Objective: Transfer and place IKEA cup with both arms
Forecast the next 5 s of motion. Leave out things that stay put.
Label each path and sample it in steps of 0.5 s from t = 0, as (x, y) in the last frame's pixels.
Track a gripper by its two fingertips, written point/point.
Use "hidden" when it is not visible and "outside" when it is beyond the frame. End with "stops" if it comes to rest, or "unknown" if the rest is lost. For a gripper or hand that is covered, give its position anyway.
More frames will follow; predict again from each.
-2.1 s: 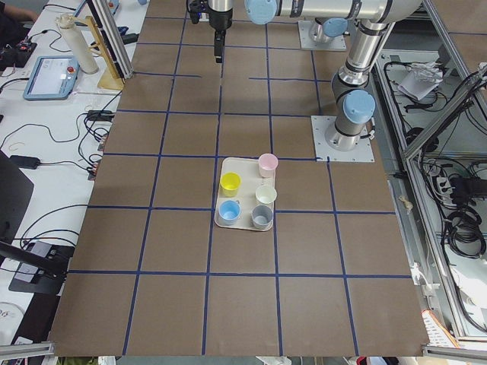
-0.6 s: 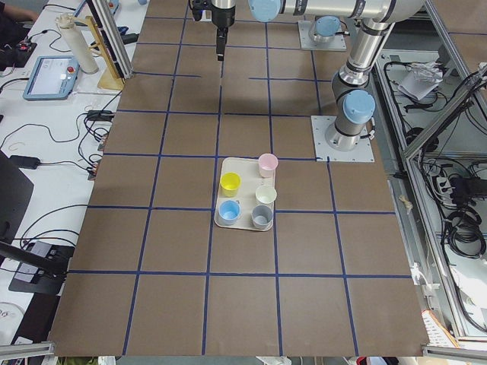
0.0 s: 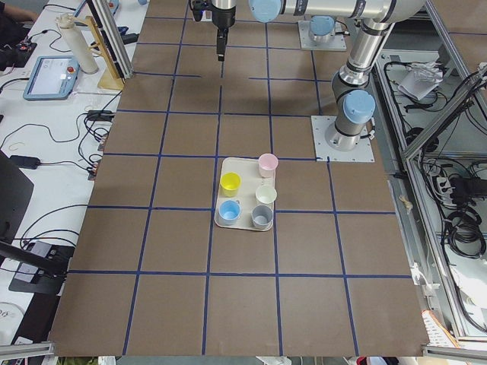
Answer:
black gripper: (221, 61)/(221, 58) (221, 61)/(221, 58) (220, 61)/(220, 58) (220, 60)/(220, 57) (219, 60)/(219, 57) (219, 60)/(219, 57) (219, 60)/(219, 57) (219, 60)/(219, 57) (219, 56)/(220, 54) (217, 43)/(220, 41) (214, 30)/(219, 28)

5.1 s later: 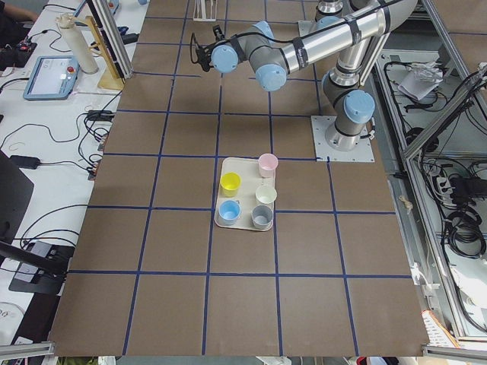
light blue cup: hidden (218, 0) (219, 0) (220, 1) (221, 1) (221, 0) (221, 6) (223, 38) (228, 78) (232, 119) (236, 156)
black gripper: (214, 27)/(219, 26) (214, 5)/(219, 4) (215, 3)/(220, 2) (216, 3)/(222, 3) (218, 4)/(223, 3) (218, 2)/(222, 2) (219, 8)/(222, 7) (220, 40)/(224, 39) (222, 84)/(226, 82) (225, 127)/(228, 125) (227, 167)/(230, 164)

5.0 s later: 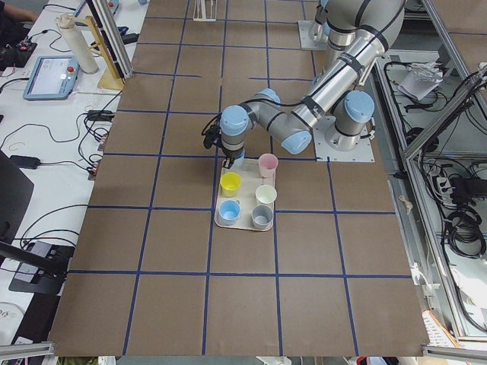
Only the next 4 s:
black gripper: (227, 167)/(230, 164) (226, 170)/(229, 167) (226, 172)/(229, 169) (226, 172)/(229, 169) (223, 168)/(227, 164) (220, 126)/(222, 122) (217, 84)/(216, 79) (220, 64)/(220, 60) (228, 57)/(228, 54)

